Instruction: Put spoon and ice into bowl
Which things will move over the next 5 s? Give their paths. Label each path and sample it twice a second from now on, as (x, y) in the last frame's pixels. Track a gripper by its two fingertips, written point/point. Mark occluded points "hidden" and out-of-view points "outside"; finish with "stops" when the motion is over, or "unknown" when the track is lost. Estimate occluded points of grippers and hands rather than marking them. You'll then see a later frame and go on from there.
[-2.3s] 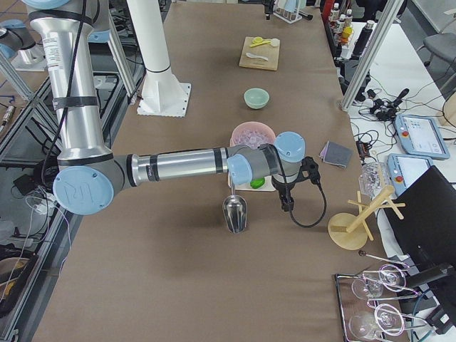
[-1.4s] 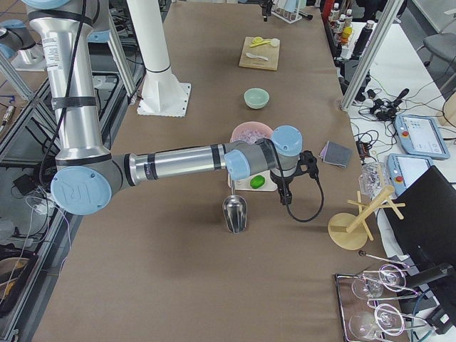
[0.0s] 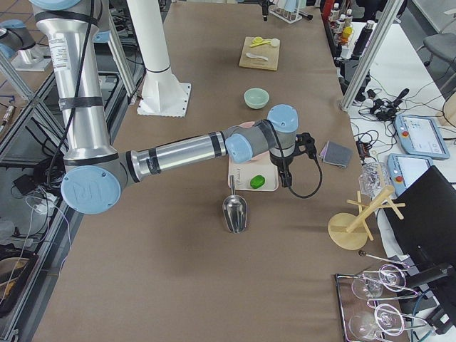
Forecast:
clear ice cube: hidden (256, 140) (256, 140) (256, 140) (256, 140) (256, 140) (256, 140) (256, 140) (255, 126) (254, 109) (253, 96)
robot's left gripper: (265, 15)/(264, 21) (268, 30)/(267, 36) (264, 47)/(262, 53) (264, 51)/(261, 57) stops
robot's right gripper: (278, 165)/(284, 185) (272, 138)/(277, 157) (255, 122)/(258, 137) (248, 127)/(254, 137) (249, 131)/(255, 139) (251, 134)/(257, 141) (252, 136)/(257, 142) (252, 139)/(255, 142) (254, 132)/(256, 135) (254, 106)/(256, 110) (251, 92)/(252, 96)

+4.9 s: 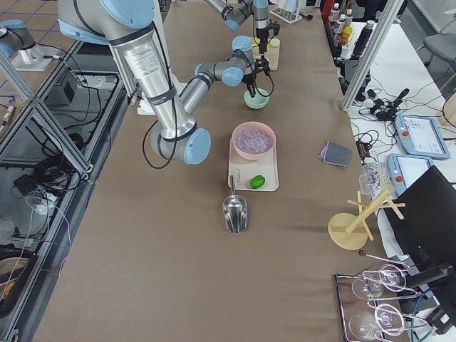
white spoon: (256, 56) (256, 56) (256, 56) (256, 56) (256, 56) hidden hidden hidden (262, 97) stops
robot's left gripper: (264, 52)/(262, 58) (264, 52)/(261, 58) (263, 53)/(261, 59) (262, 55)/(261, 59) (261, 57)/(261, 59) (265, 64)/(265, 65) (266, 86)/(265, 88) (265, 88)/(264, 92) (273, 67)/(271, 75) (281, 27)/(276, 34) (275, 6)/(270, 13)
robot's right gripper: (251, 93)/(252, 97) (249, 91)/(250, 94) (250, 89)/(251, 94) (253, 82)/(255, 95) (254, 80)/(256, 94) (264, 95)/(268, 110) (271, 119)/(277, 135) (271, 125)/(277, 142) (281, 135)/(287, 152) (294, 168)/(302, 188) (300, 188)/(309, 210)

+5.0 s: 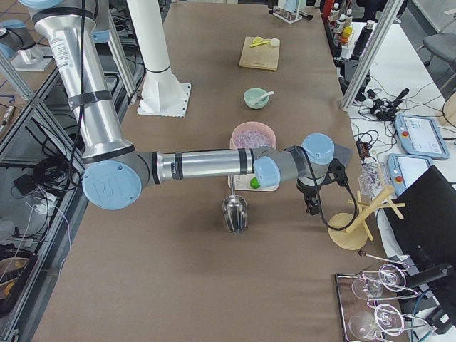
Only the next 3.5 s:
robot's right gripper: (300, 189)/(309, 211) (300, 190)/(308, 213) (297, 186)/(305, 209) (296, 180)/(306, 203) (297, 174)/(308, 196) (296, 175)/(306, 196) (292, 182)/(301, 204) (292, 183)/(301, 206)

